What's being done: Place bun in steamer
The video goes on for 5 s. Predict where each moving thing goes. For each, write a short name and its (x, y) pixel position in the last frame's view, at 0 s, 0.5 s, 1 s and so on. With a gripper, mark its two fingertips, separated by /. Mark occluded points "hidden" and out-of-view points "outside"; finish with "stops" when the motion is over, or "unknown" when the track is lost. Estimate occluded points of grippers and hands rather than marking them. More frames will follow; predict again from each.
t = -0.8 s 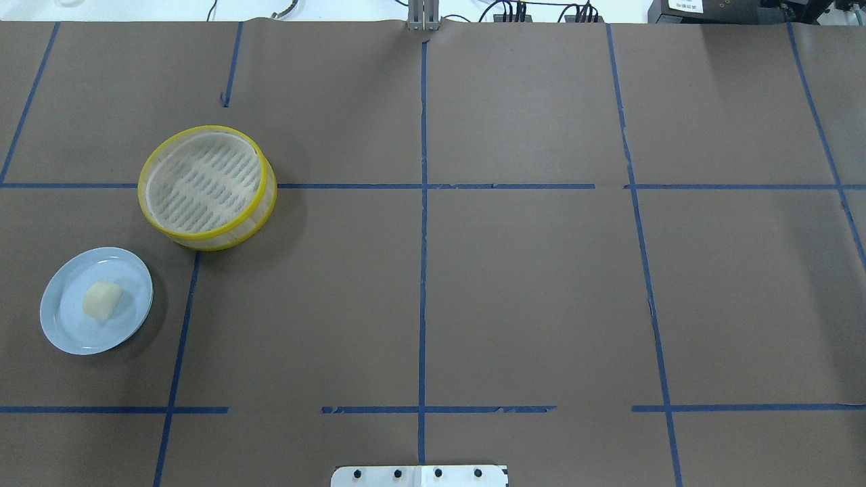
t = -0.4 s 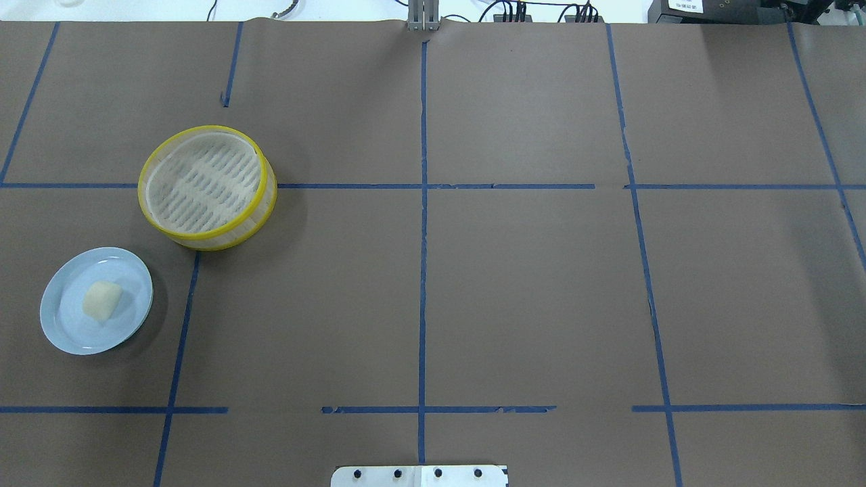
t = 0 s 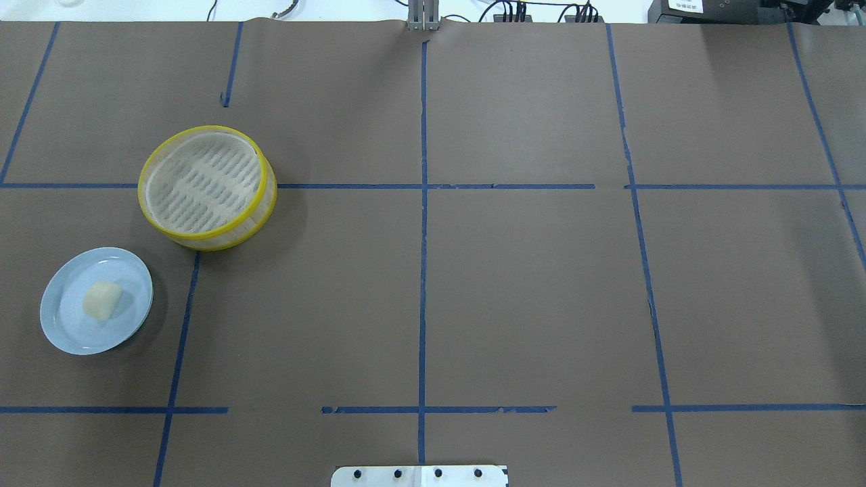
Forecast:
white bun: (101, 300) (101, 300) (101, 300) (101, 300) (101, 300) (101, 300) (101, 300) (101, 300) (99, 300) (99, 298) (101, 261)
black robot gripper: outside outside (62, 241)/(30, 235) (100, 270)/(67, 264) (128, 298)/(92, 292) (132, 308)/(95, 302) (127, 305)/(91, 299) (122, 301)/(89, 296) (115, 300)/(89, 295) (112, 295)/(89, 291) (114, 257)/(91, 253)

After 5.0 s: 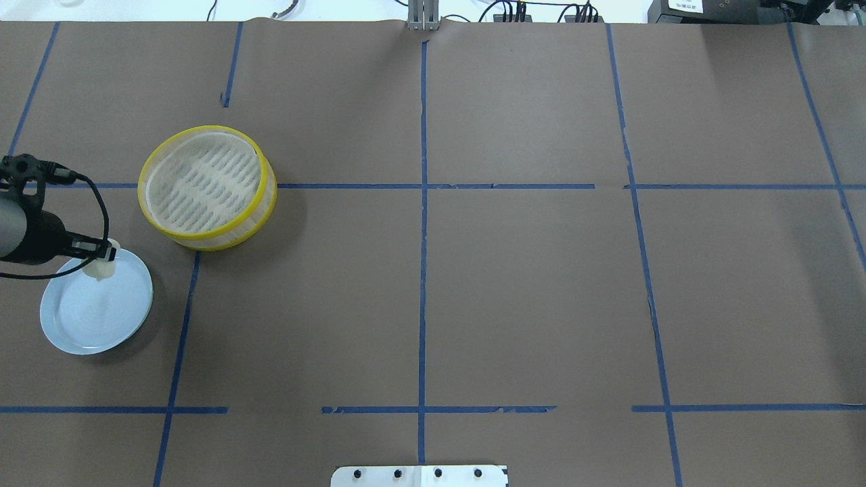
white bun: (101, 260) (154, 210) (192, 180) (202, 189) (211, 199) stops
black robot gripper: (114, 256)/(91, 252) (166, 206)/(143, 202) (206, 175)/(181, 171) (218, 185)/(189, 181) (230, 194)/(196, 190) (217, 165)/(180, 159) (84, 126)/(51, 117) outside outside outside outside

